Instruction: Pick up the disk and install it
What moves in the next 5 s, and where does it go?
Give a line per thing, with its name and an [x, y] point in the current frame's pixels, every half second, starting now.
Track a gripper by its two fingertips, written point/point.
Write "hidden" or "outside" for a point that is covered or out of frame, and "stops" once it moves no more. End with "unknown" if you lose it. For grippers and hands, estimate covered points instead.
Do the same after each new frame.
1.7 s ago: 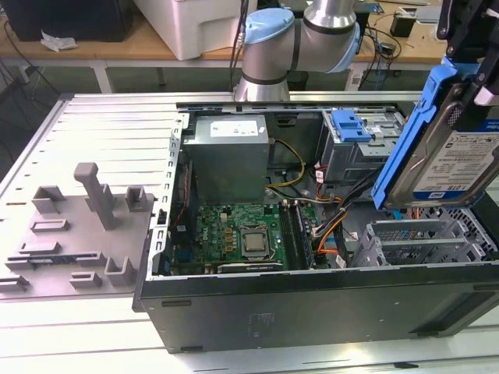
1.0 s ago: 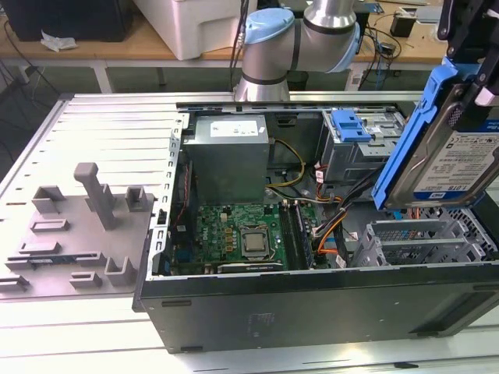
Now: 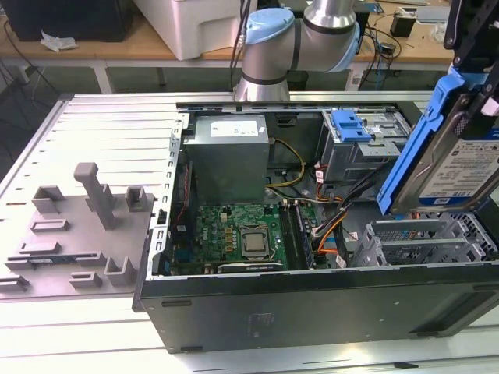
hard disk in blue caddy: [465, 146] [469, 148] [472, 150] [473, 153] stops
gripper: [450, 113]/[466, 133] [454, 116]/[470, 135] [457, 118]/[474, 137] [457, 121]/[474, 140] [457, 124]/[473, 143] stops

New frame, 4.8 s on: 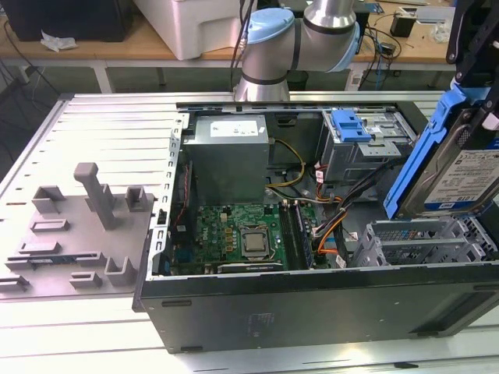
hard disk in blue caddy: [470, 154] [469, 155] [469, 156] [468, 157] [467, 158] [465, 159] [463, 161] [461, 163] [459, 165] stops
gripper: [453, 124]/[469, 144] [455, 126]/[470, 145] [454, 127]/[469, 147] [453, 128]/[468, 147] [449, 128]/[464, 147] [446, 130]/[460, 149] [444, 132]/[458, 151] [442, 134]/[456, 153] [441, 137]/[454, 155] stops

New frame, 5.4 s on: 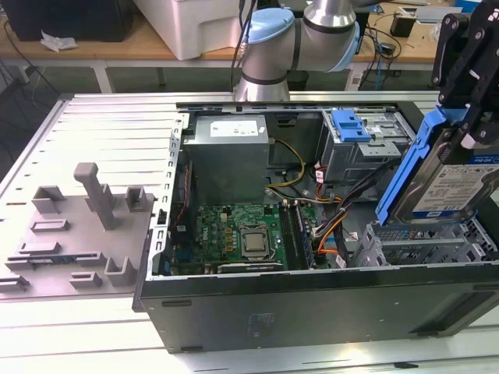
hard disk in blue caddy: [457, 168] [455, 170] [455, 172] [454, 173] [454, 174] [454, 175] [454, 176] [453, 177] stops
gripper: [438, 140]/[452, 159] [437, 142]/[450, 161] [436, 144]/[449, 163] [435, 145]/[448, 164] [435, 146]/[448, 165] [435, 147]/[448, 165] [435, 148]/[448, 167] [435, 148]/[448, 167] stops

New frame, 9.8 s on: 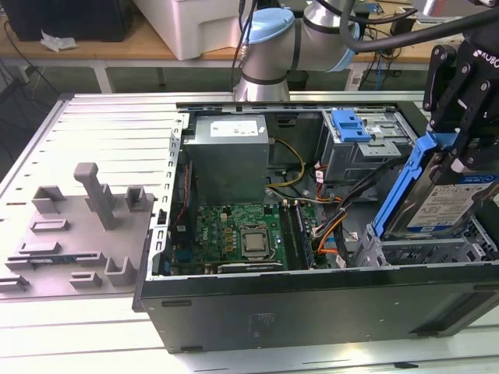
hard disk in blue caddy: [448, 188] [448, 188] [448, 189] [447, 190] [446, 191] [445, 192] [445, 193] [444, 195] [443, 196] stops
gripper: [431, 160]/[443, 179] [430, 161]/[443, 179] [430, 161]/[442, 180] [429, 163]/[441, 181] [428, 164]/[440, 183] [428, 165]/[440, 184] [427, 166]/[439, 185] [426, 168]/[438, 186] [425, 170]/[437, 188] stops

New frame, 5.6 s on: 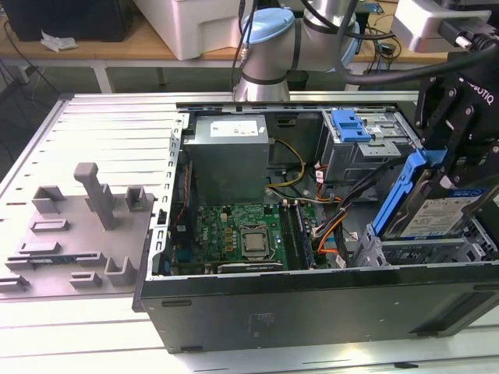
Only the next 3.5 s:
hard disk in blue caddy: [441, 199] [440, 201] [439, 202] [439, 203] [433, 211] [410, 250] [405, 258] [405, 258]

